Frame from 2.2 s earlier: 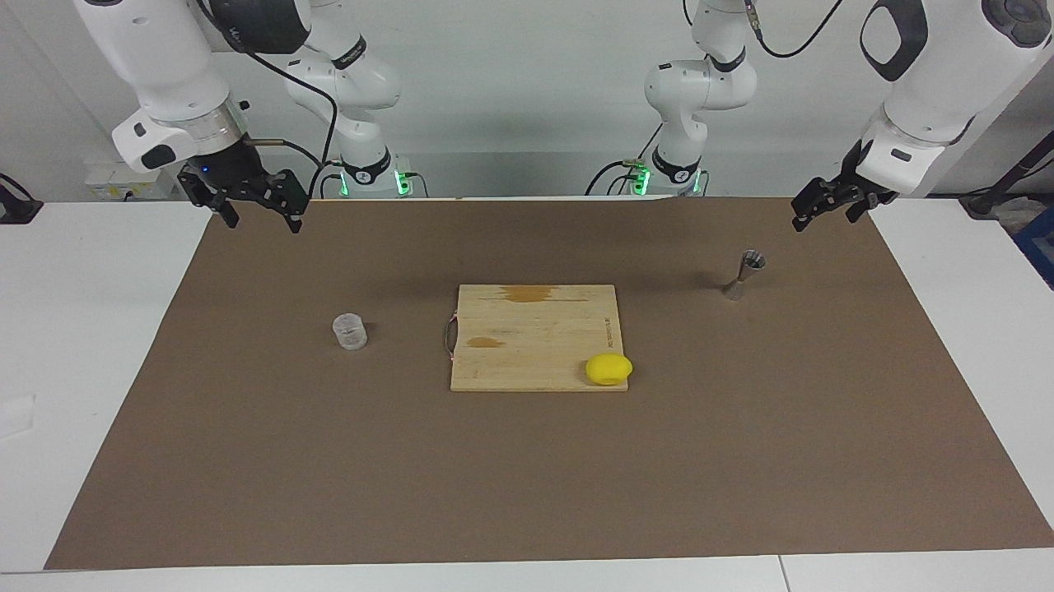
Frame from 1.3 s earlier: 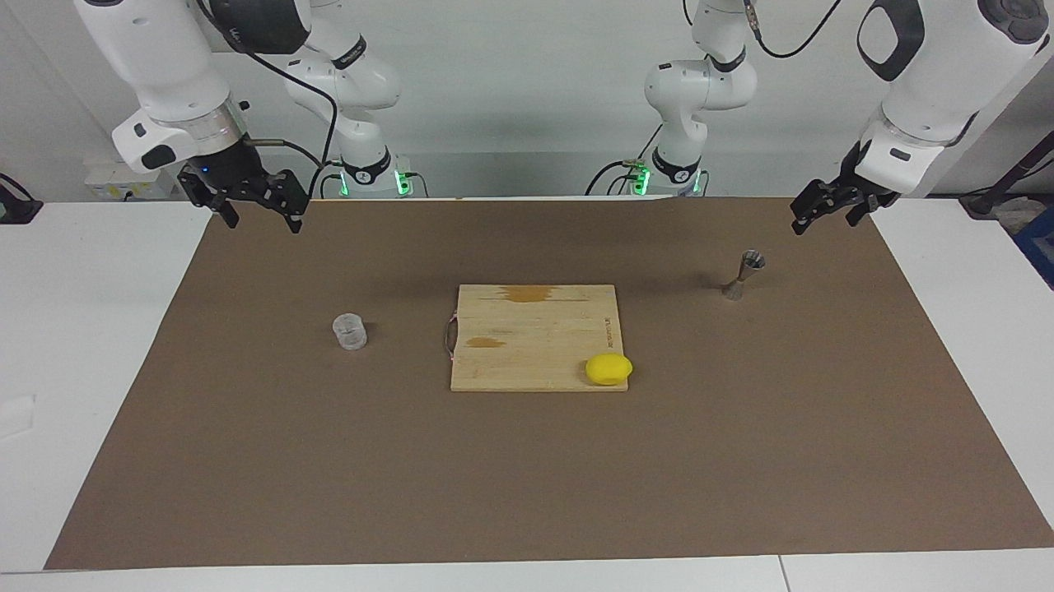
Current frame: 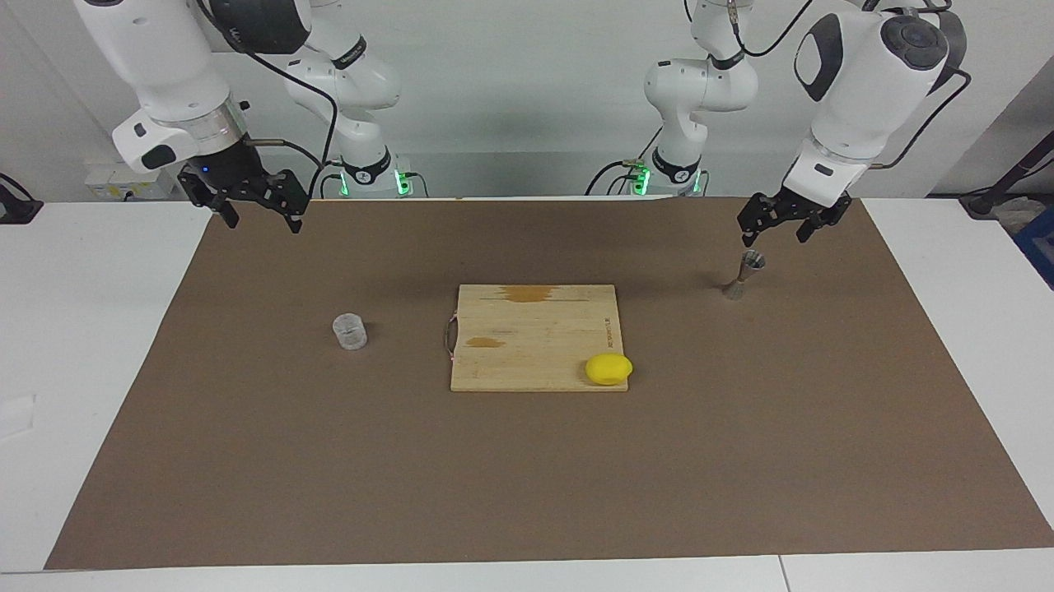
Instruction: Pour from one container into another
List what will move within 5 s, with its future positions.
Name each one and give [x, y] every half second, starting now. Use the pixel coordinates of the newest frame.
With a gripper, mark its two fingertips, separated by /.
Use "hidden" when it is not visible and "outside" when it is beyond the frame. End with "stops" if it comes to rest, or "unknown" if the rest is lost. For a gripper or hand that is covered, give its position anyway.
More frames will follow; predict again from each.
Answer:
robot's left gripper: [750, 240]/[799, 236] [739, 237]/[787, 236] [794, 228]/[839, 248] [827, 245]/[860, 282] [816, 262]/[836, 300] [779, 255]/[793, 292] [752, 246]/[764, 283] [746, 246]/[759, 283] [742, 247]/[753, 282] [740, 254]/[747, 276] [737, 256]/[743, 277]

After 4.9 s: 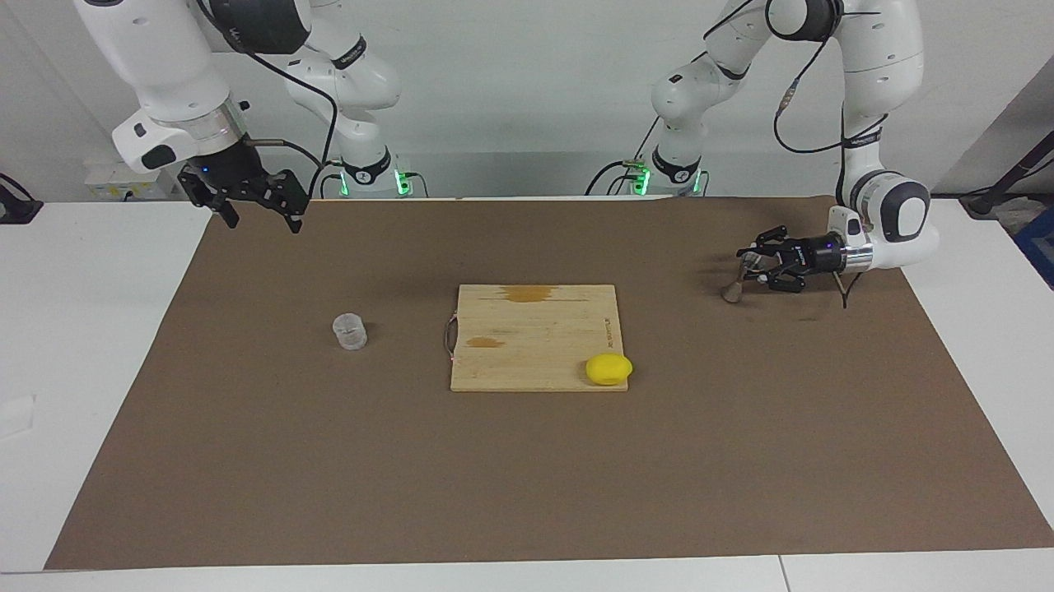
metal jigger: [741, 276] [690, 281] [627, 279] [575, 282] [523, 303] [519, 316] stops
robot's left gripper: [738, 256]/[745, 276] [693, 257]/[697, 279] [620, 254]/[620, 277] [552, 262]/[555, 286] [509, 279]/[517, 302] [506, 293]/[515, 313] [504, 296]/[514, 316] [511, 293]/[530, 329] [530, 297]/[549, 333] [565, 290]/[580, 324] [606, 291]/[618, 324]
robot's right gripper: [236, 223]/[294, 228] [236, 223]/[294, 228] [236, 223]/[294, 228] [236, 223]/[294, 228] [236, 222]/[295, 227] [235, 221]/[294, 226] [233, 219]/[289, 229] [256, 229]/[291, 257] [271, 289]/[286, 326] [314, 323]/[321, 361] [322, 325]/[324, 363]

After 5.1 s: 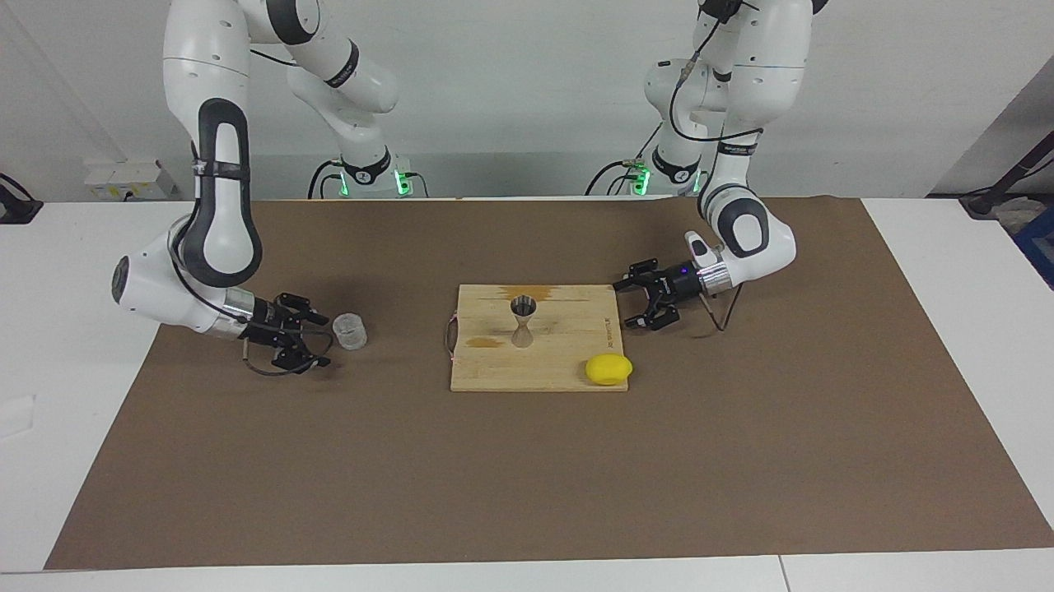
small clear cup: [349, 331] [349, 331] [349, 331] [352, 337] [393, 337] [426, 332] [450, 316] [483, 300] [490, 296] [492, 299] [496, 305]
robot's left gripper: [613, 291]/[625, 324] [669, 285]/[677, 319] [715, 269]/[725, 309] [765, 231]/[787, 272] [815, 202]/[855, 236] [816, 178]/[862, 194] [801, 180]/[847, 187] [813, 194]/[861, 196] [824, 215]/[877, 214] [832, 227]/[885, 224] [815, 231]/[867, 227]
robot's right gripper: [326, 325]/[327, 363] [340, 322]/[341, 358] [351, 324]/[352, 356] [354, 329]/[353, 350] [398, 329]/[396, 352] [427, 325]/[428, 347] [450, 306]/[456, 327] [477, 294]/[485, 315] [485, 288]/[496, 307] [489, 291]/[502, 309] [493, 303]/[508, 319]

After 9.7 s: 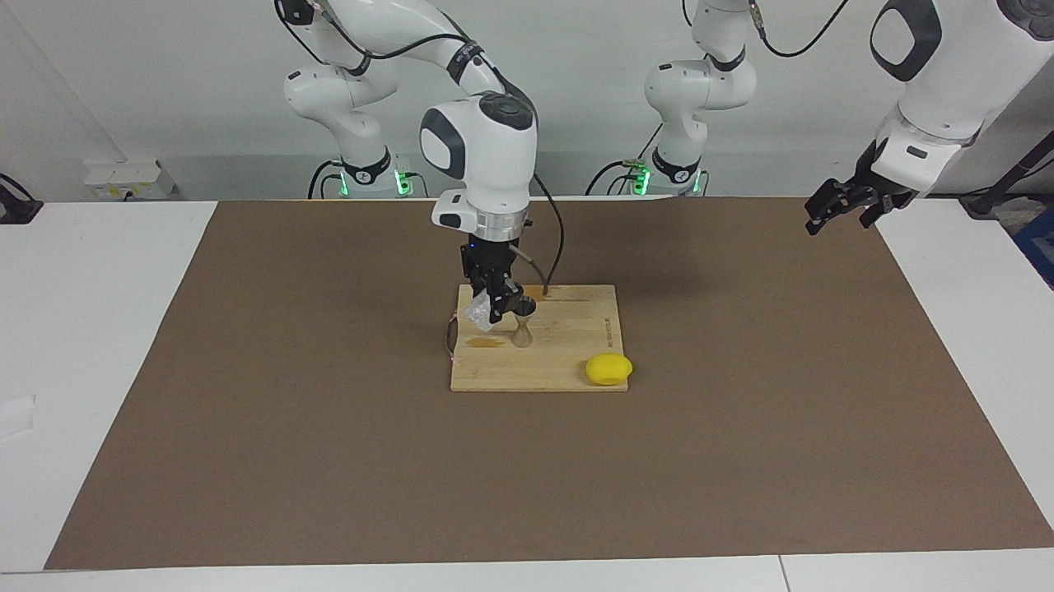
small clear cup: [483, 309] [437, 326] [390, 328] [351, 333] [344, 335] [339, 337] [333, 348] stops
robot's right gripper: [475, 306]/[488, 323] [440, 317]/[448, 338] [386, 322]/[392, 342] [344, 327]/[349, 346] [342, 329]/[348, 348] [337, 329]/[342, 348] [327, 319]/[333, 343] [339, 320]/[346, 349] [311, 304]/[327, 333] [296, 291]/[334, 308] [259, 277]/[310, 284]

